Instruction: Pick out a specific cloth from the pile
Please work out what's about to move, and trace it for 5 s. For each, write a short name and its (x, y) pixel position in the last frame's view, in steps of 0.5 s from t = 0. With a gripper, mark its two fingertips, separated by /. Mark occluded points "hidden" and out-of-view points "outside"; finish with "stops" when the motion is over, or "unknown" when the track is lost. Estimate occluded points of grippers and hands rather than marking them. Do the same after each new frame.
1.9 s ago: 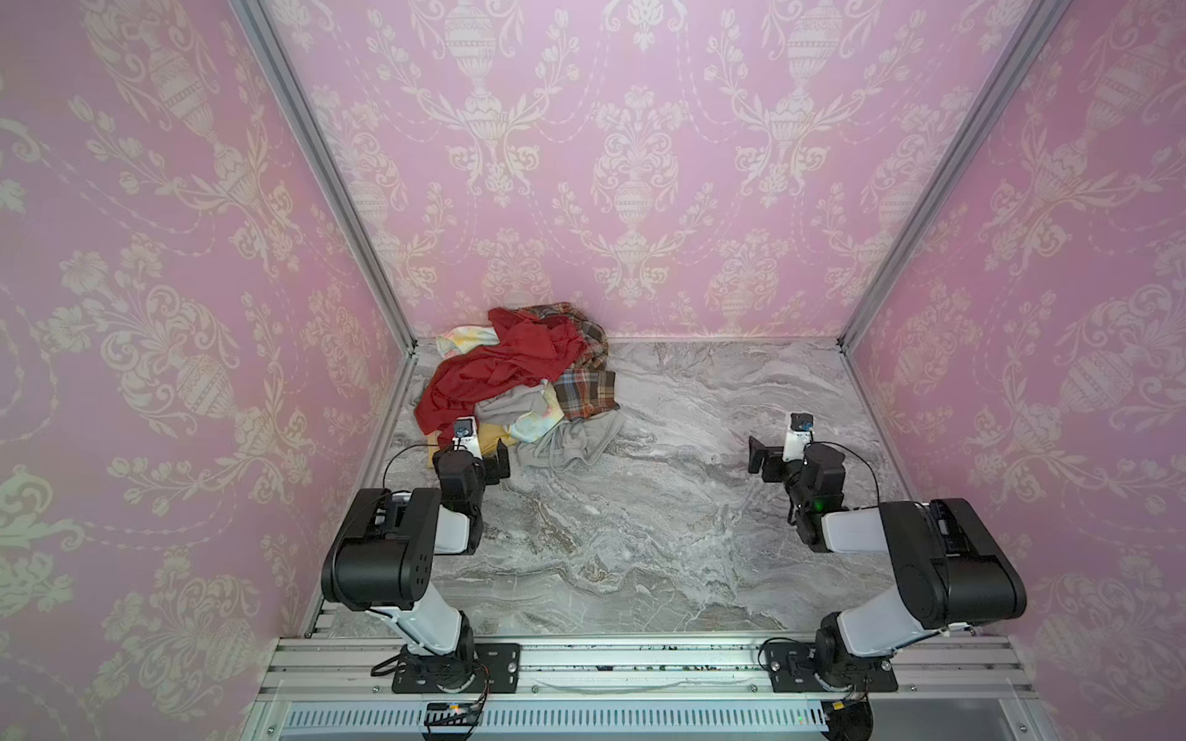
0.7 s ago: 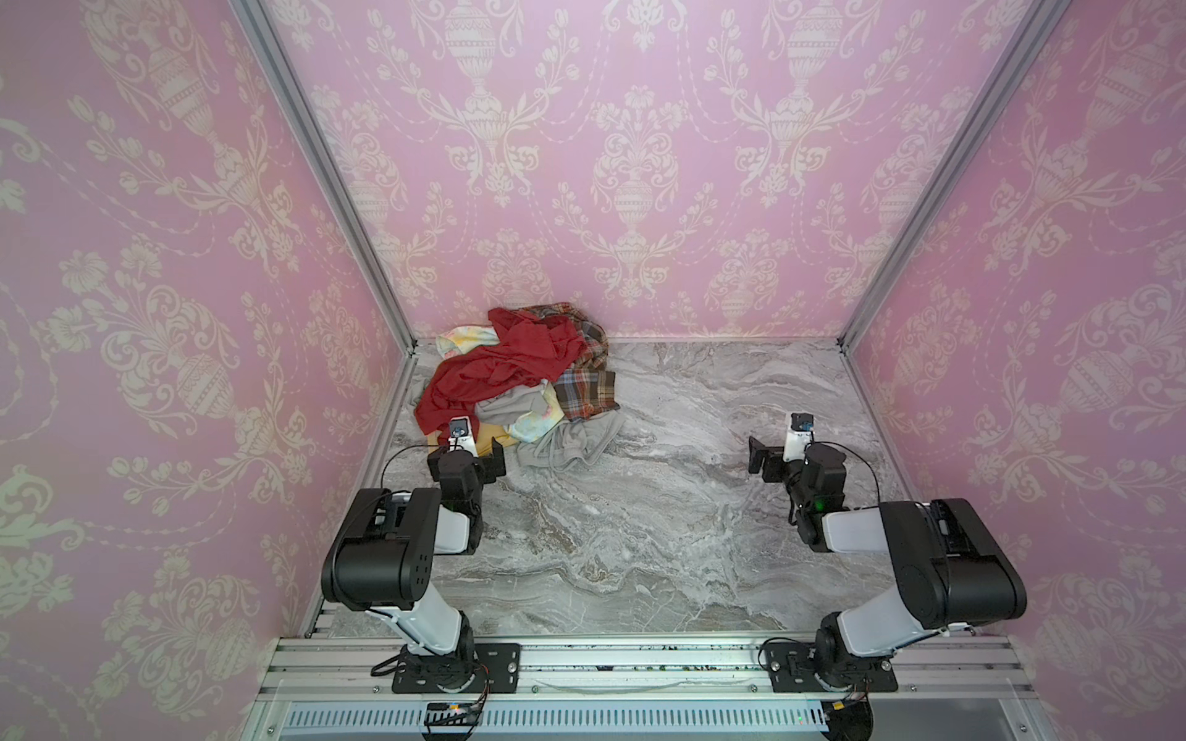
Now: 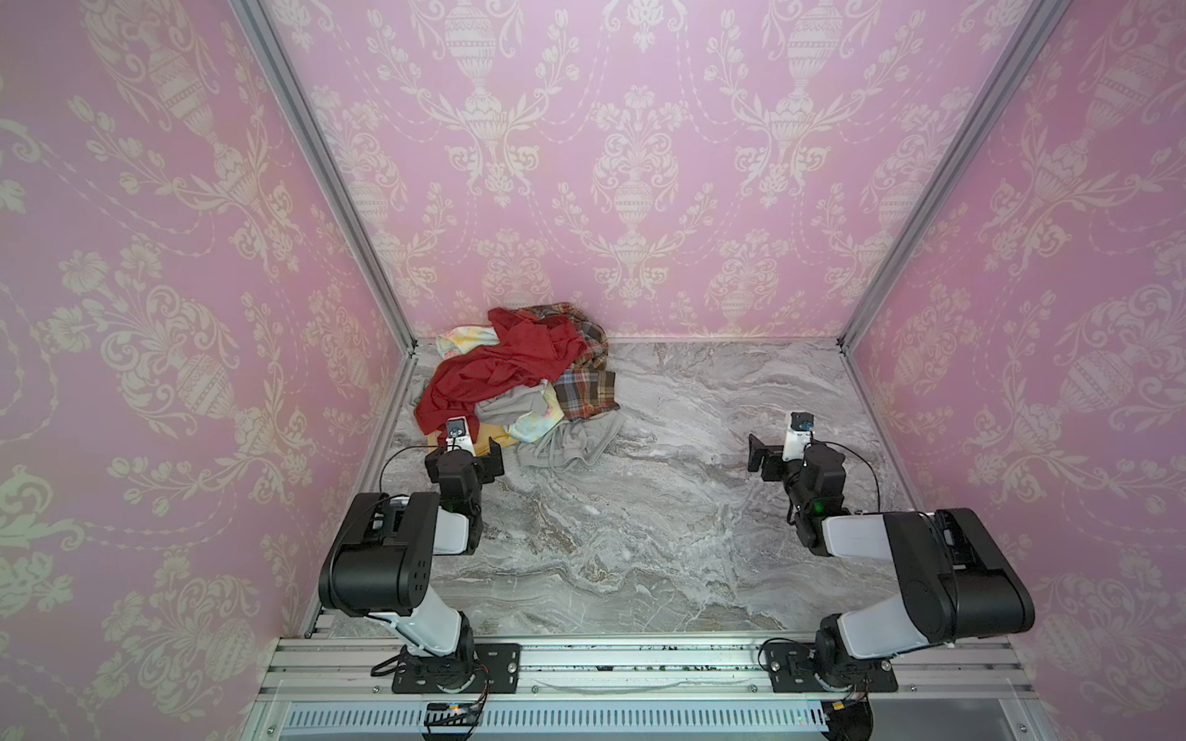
robot's left gripper: (444, 447)/(489, 440) (426, 427)/(472, 413) (457, 433)/(494, 418) (500, 451)/(527, 444) (506, 447)/(534, 441) (507, 435)/(532, 430) (519, 427)/(527, 425) (522, 409)/(523, 409) (520, 382)/(521, 382) (506, 351)/(507, 350) (506, 322)/(508, 321)
robot's right gripper: (751, 436)/(795, 436) (753, 428)/(801, 427) (698, 432)/(741, 421) (655, 461)/(693, 443) stops

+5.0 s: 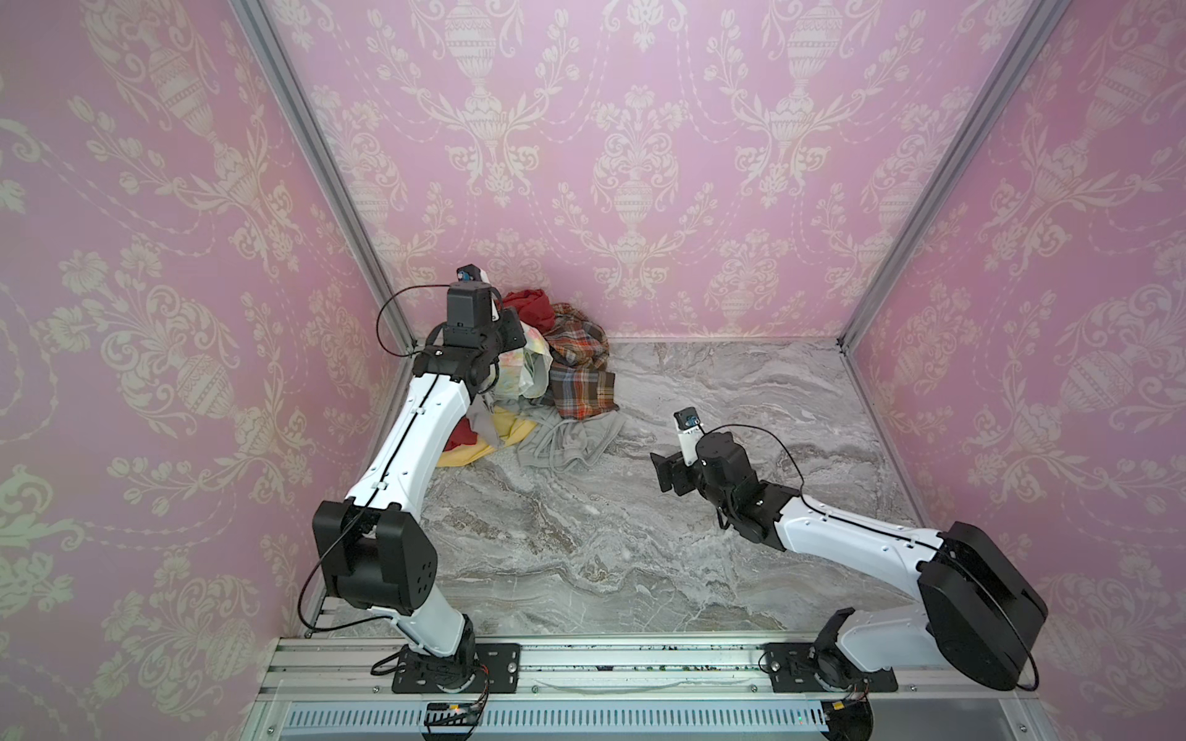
pastel floral cloth: (512, 359) (515, 359) (524, 365) (532, 380) (530, 382) (539, 386) (559, 393) (587, 393) (617, 374) (721, 367) (785, 369)
robot's left gripper: (506, 322)/(508, 321) (503, 301)/(504, 301) (515, 289)/(517, 288) (526, 310)/(527, 310) (532, 313)/(533, 312) (535, 319)/(536, 319) (531, 346)/(532, 346) (519, 382)/(540, 380) (525, 401)/(559, 400) (559, 394)/(602, 402) (574, 397)/(618, 410)
robot's right gripper: (652, 456)/(692, 437) (650, 455)/(690, 437) (623, 438)/(662, 413) (553, 414)/(585, 382) (529, 404)/(555, 378) (552, 397)/(553, 397) (575, 372)/(576, 372) (603, 343)/(604, 343) (635, 301)/(636, 301) (740, 277)/(742, 277) (855, 301)/(857, 302)

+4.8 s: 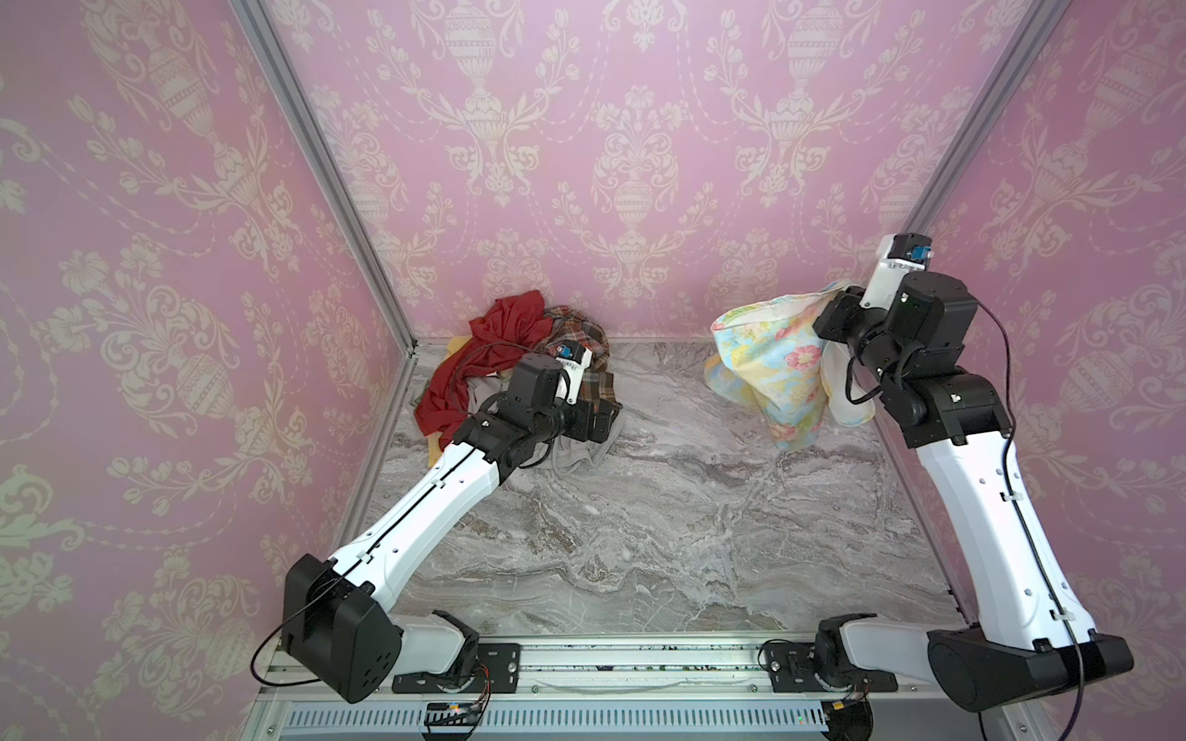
pastel floral cloth: (784, 363) (786, 378) (789, 393) (786, 404) (782, 411) (780, 416) (780, 422) (798, 425) (808, 426) (816, 426) (817, 422)
robot's left gripper: (573, 398)/(617, 410) (573, 401)/(617, 415) (574, 403)/(617, 418) (574, 404)/(617, 418) (574, 405)/(617, 419) (574, 407)/(617, 420) (573, 407)/(616, 421) (573, 407)/(616, 421) (570, 406)/(614, 420) (560, 405)/(606, 418) (538, 389)/(588, 400)
robot's right gripper: (832, 288)/(833, 289) (846, 319)/(847, 319) (844, 371)/(845, 372) (816, 410)/(817, 410) (798, 406)/(807, 410) (757, 378)/(779, 386) (753, 400)/(776, 407) (773, 404)/(797, 412) (772, 406)/(806, 416) (779, 380)/(822, 394) (778, 345)/(826, 358)

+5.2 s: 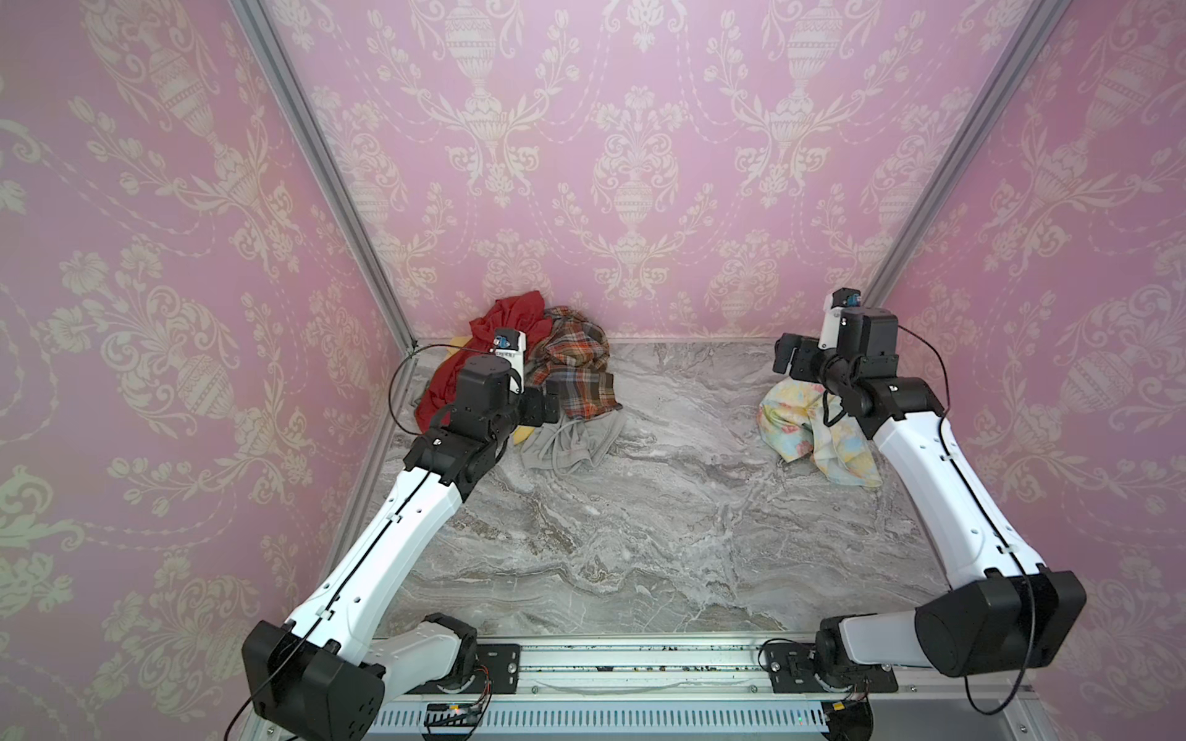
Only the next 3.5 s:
robot's left gripper: (506, 378)/(558, 383) (455, 382)/(508, 376) (449, 418)/(499, 411) (452, 441)/(499, 435) stops
robot's right gripper: (778, 344)/(830, 352) (787, 390)/(843, 389) (775, 427)/(827, 426) (766, 443)/(815, 443) (766, 446)/(812, 448) (762, 445)/(807, 447) (763, 441)/(809, 444) (754, 429)/(798, 430)

